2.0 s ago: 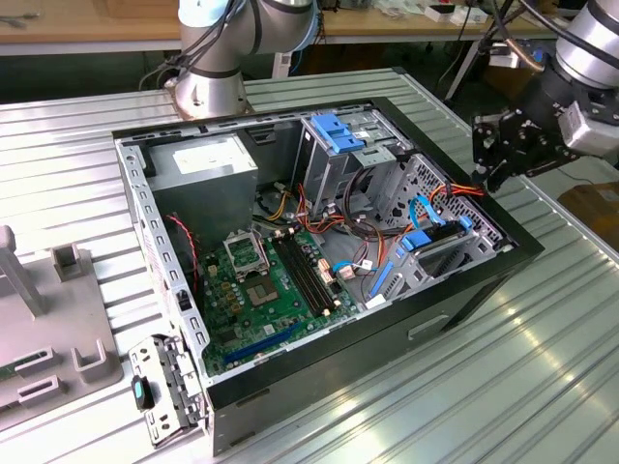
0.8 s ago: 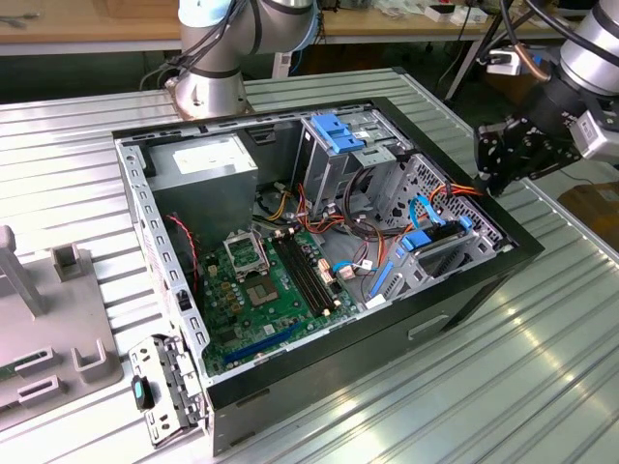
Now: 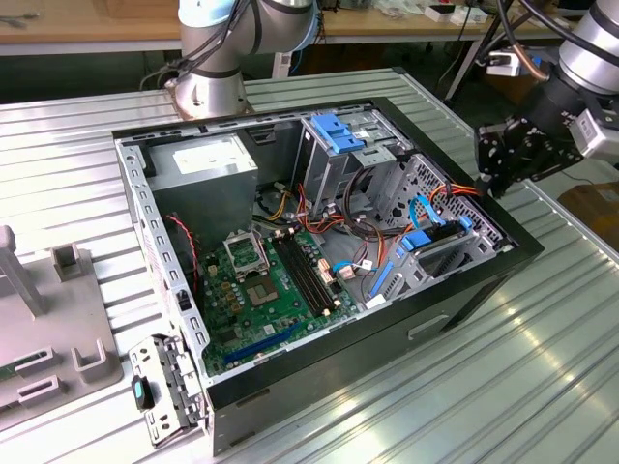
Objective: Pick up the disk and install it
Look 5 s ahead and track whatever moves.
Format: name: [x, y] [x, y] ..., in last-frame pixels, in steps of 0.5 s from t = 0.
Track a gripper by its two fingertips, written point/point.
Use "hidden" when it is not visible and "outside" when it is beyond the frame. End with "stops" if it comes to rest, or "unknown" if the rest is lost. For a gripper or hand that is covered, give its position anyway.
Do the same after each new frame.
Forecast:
black SATA power connector with colored wires: [484, 193] [484, 194] [484, 194] [485, 192] [486, 191] [487, 190] [489, 186] [488, 184] [483, 186] [473, 190] [470, 192]
gripper: [482, 187]/[496, 189] [481, 187]/[495, 189] [486, 188]/[490, 188] [486, 188]/[490, 188] [486, 188]/[490, 189] [489, 184]/[494, 184] [494, 179]/[498, 180] [492, 179]/[497, 179] [488, 180]/[492, 180] [473, 185]/[478, 186] [474, 186]/[478, 186]

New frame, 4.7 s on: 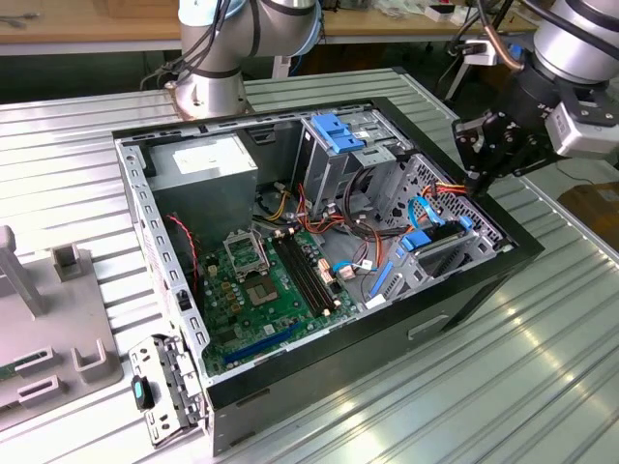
black SATA power connector with colored wires: [469, 191] [470, 193] [472, 194] [473, 195] [474, 197] [474, 199] [473, 202] [472, 204] stops
gripper: [473, 185]/[477, 186] [474, 186]/[479, 187] [477, 188]/[482, 190] [477, 189]/[482, 190] [480, 191]/[484, 193] [481, 194]/[486, 196] [480, 197]/[484, 199] [478, 199]/[483, 202] [478, 203]/[483, 206] stops

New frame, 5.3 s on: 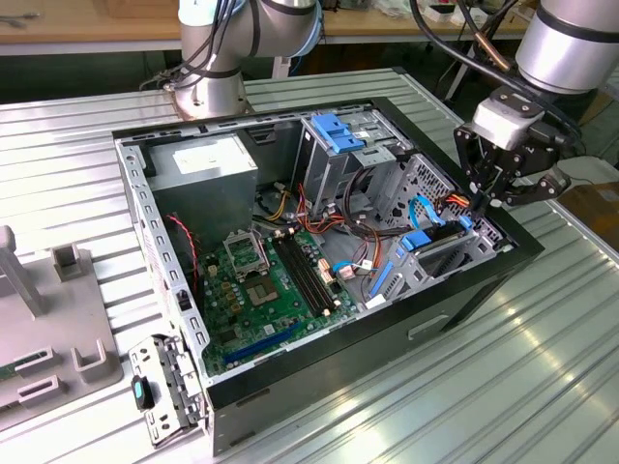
black SATA power connector with colored wires: [471, 208] [471, 210] [471, 210] [471, 210] [471, 212] [465, 210] [459, 209] stops
gripper: [479, 206]/[483, 209] [480, 207]/[483, 210] [480, 208]/[484, 211] [480, 208]/[484, 211] [480, 210]/[484, 213] [473, 211]/[477, 214] [468, 206]/[471, 210] stops

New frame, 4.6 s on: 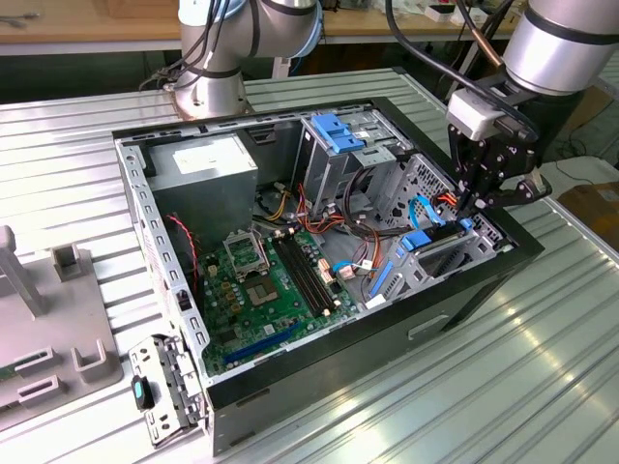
black SATA power connector with colored wires: [458, 209] [457, 208] [457, 207] [450, 209] [448, 210] [447, 211] [447, 213] stops
gripper: [467, 206]/[470, 209] [466, 206]/[470, 209] [464, 206]/[467, 209] [458, 207]/[462, 211] [457, 209]/[460, 213] stops

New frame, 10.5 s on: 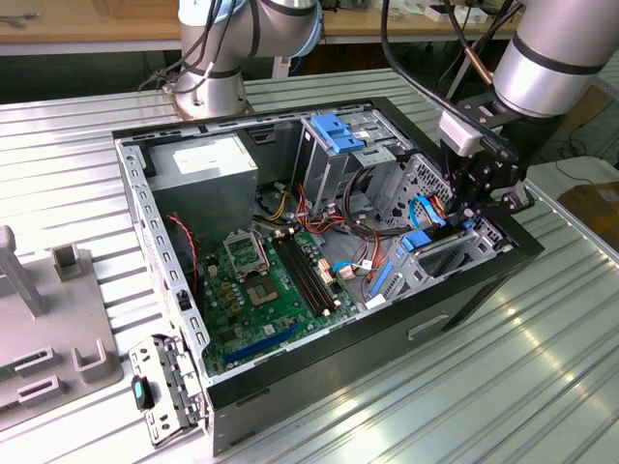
gripper: [454, 210]/[461, 217] [454, 206]/[461, 214] [450, 205]/[456, 213] [449, 207]/[455, 214] [450, 207]/[456, 214] [449, 208]/[456, 215] [449, 208]/[455, 216] [449, 208]/[455, 216] [452, 203]/[459, 211] [458, 194]/[465, 202] [462, 189]/[469, 197]

